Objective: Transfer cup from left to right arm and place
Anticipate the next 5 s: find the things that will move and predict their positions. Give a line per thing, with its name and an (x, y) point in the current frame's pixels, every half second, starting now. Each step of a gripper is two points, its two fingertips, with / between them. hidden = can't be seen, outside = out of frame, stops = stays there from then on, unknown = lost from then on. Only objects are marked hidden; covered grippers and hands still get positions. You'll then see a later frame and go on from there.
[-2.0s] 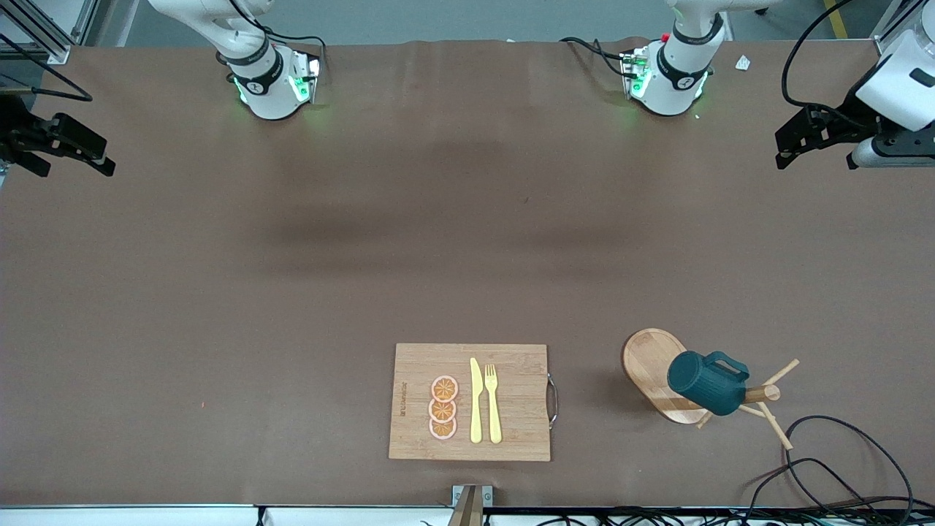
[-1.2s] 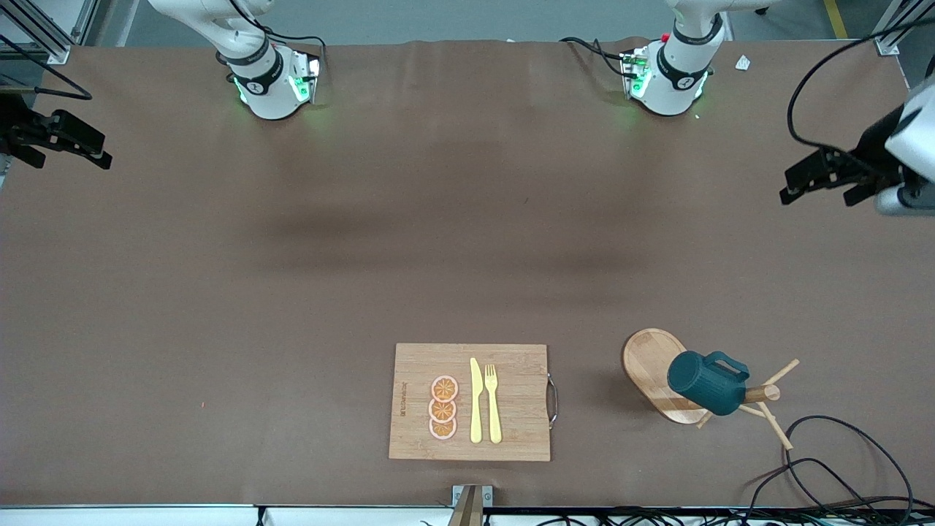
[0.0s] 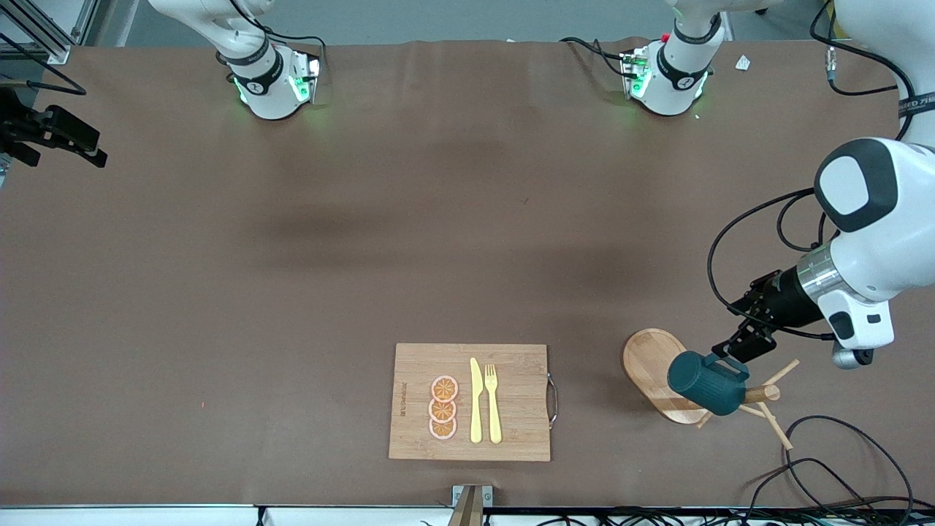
dark teal cup: (707, 381) (707, 381) (707, 381) (706, 384) (705, 386) (703, 387) (701, 381) (699, 361) (685, 337) (642, 317) (590, 301)
robot's left gripper: (716, 352)/(730, 313) (721, 385)/(722, 342) (722, 400)/(719, 356) (710, 407)/(705, 363) (703, 408)/(699, 365) (702, 408)/(698, 369) (700, 404)/(698, 365) (698, 381)/(699, 343) (684, 359)/(689, 321) (634, 337)/(648, 302) (561, 306)/(586, 276)

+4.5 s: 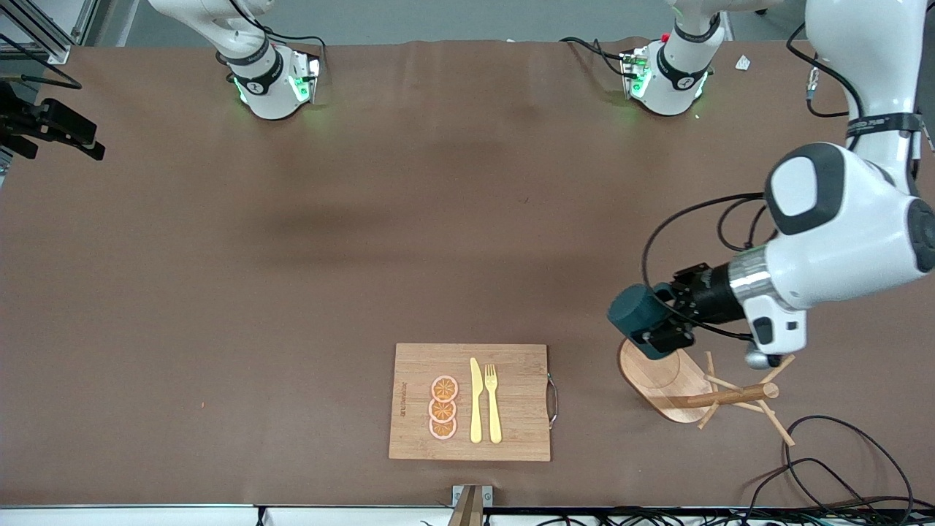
dark teal cup: (643, 317) (590, 301) (538, 286) (485, 270) (447, 259) (421, 257) (400, 259) stops
robot's left gripper: (634, 337)/(649, 302) (562, 306)/(586, 277) (506, 282)/(538, 257) (460, 267)/(495, 249) (425, 254)/(460, 245) (407, 258)/(441, 255) (383, 260)/(416, 263) (385, 260)/(417, 265) (386, 246)/(423, 250) (401, 197)/(437, 191) (408, 167)/(443, 153)
robot's right gripper: (37, 153)/(100, 154) (38, 153)/(100, 154) (40, 156)/(102, 157) (39, 156)/(101, 157) (39, 157)/(101, 158) (39, 158)/(101, 160) (41, 164)/(101, 166) (43, 165)/(103, 167) (43, 174)/(104, 176) (71, 205)/(127, 206) (115, 250)/(166, 251)

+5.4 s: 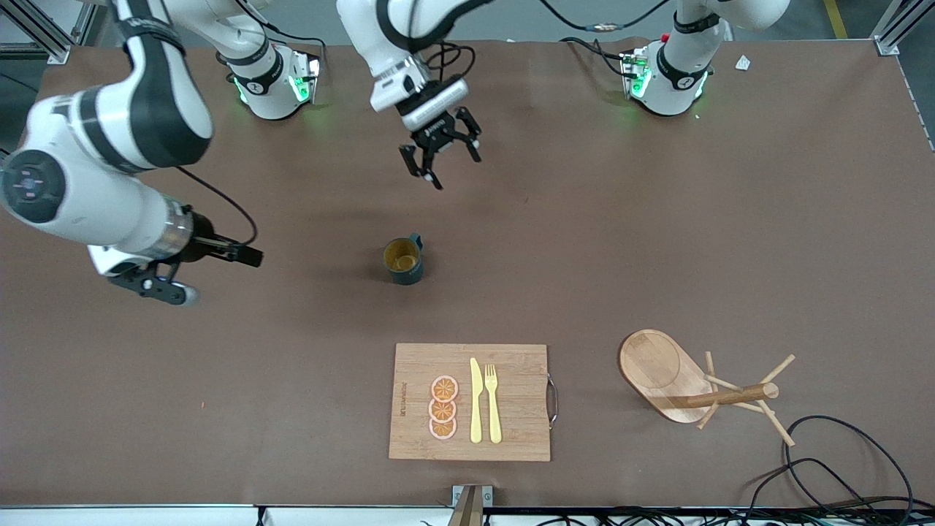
dark teal cup: (403, 260) (403, 260) (403, 260) (403, 260) (403, 260) (389, 259) (360, 256) (314, 254) (252, 256) (220, 258) (219, 252)
robot's left gripper: (442, 188)/(477, 162) (531, 254)/(567, 220) (628, 287)/(677, 255) (692, 302)/(745, 275) (786, 277)/(838, 257) (818, 227)/(874, 209) (828, 199)/(890, 187) (814, 181)/(875, 169) (791, 173)/(853, 164) (780, 175)/(841, 167) (780, 175)/(841, 168)
robot's right gripper: (212, 246)/(257, 260) (300, 246)/(337, 266) (347, 244)/(382, 263) (366, 247)/(399, 265) (376, 243)/(405, 258) (393, 249)/(396, 250) (359, 255)/(361, 254) (293, 263)/(295, 262) (233, 270)/(234, 268) (200, 273)/(201, 272) (195, 263)/(196, 261)

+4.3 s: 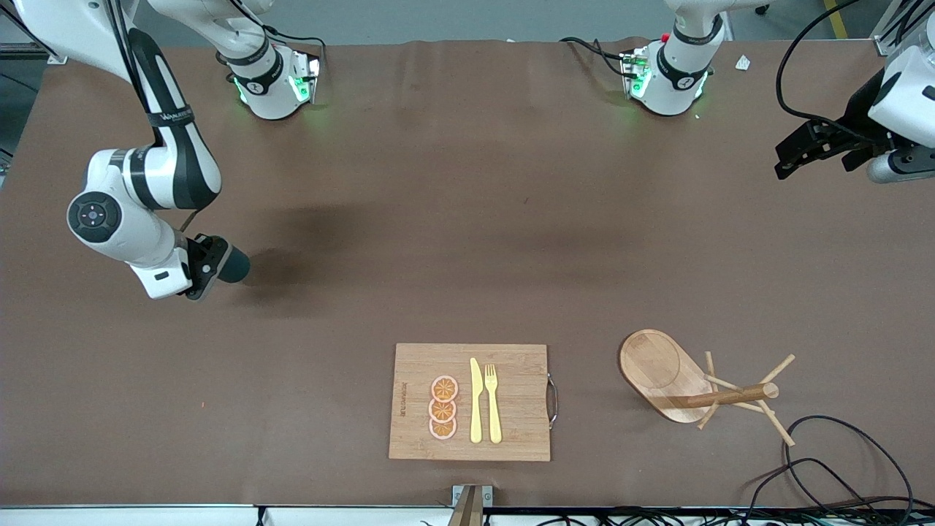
robot's left gripper: (779, 175)/(841, 167) (780, 175)/(841, 168) (782, 176)/(844, 168) (786, 176)/(848, 168) (789, 175)/(852, 170) (796, 174)/(859, 168) (803, 174)/(867, 168) (805, 174)/(870, 168) stops
robot's right gripper: (207, 274)/(208, 273) (197, 268)/(198, 266) (197, 259)/(198, 258) (202, 255)/(203, 254) (195, 261)/(206, 243) (147, 254)/(176, 221) (110, 234)/(156, 211) (85, 220)/(141, 211) (56, 210)/(116, 212) (27, 208)/(92, 209) (37, 201)/(100, 202)

